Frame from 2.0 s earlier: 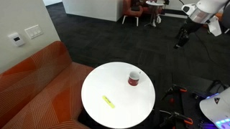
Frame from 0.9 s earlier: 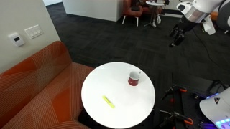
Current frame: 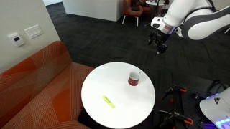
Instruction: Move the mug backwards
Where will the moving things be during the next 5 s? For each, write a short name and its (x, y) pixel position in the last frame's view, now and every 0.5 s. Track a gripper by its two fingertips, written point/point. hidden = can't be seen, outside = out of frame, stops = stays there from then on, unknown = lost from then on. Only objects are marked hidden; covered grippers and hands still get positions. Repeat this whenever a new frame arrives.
gripper: (149, 45)/(155, 54) (141, 52)/(149, 60) (138, 56)/(145, 63) (137, 57)/(145, 64) (134, 59)/(141, 67) (131, 63)/(138, 70) (129, 67)/(136, 73) (127, 69)/(134, 75) (126, 71)/(132, 76) (128, 73)/(129, 74) (129, 73)/(130, 74)

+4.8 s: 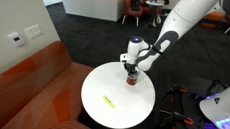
red and white mug: (133, 78) (132, 75) (131, 72) (129, 69) (126, 67) (122, 66) (121, 65) (119, 67) stops
gripper: (128, 74)/(129, 74) (129, 72)/(130, 72) (127, 68)/(128, 69) (126, 65)/(126, 66) (122, 63)/(123, 63) (119, 61)/(120, 62) (117, 62)/(118, 62) (116, 63)/(116, 64) (115, 63)/(116, 64) (113, 61)/(116, 64) (111, 59)/(116, 64)

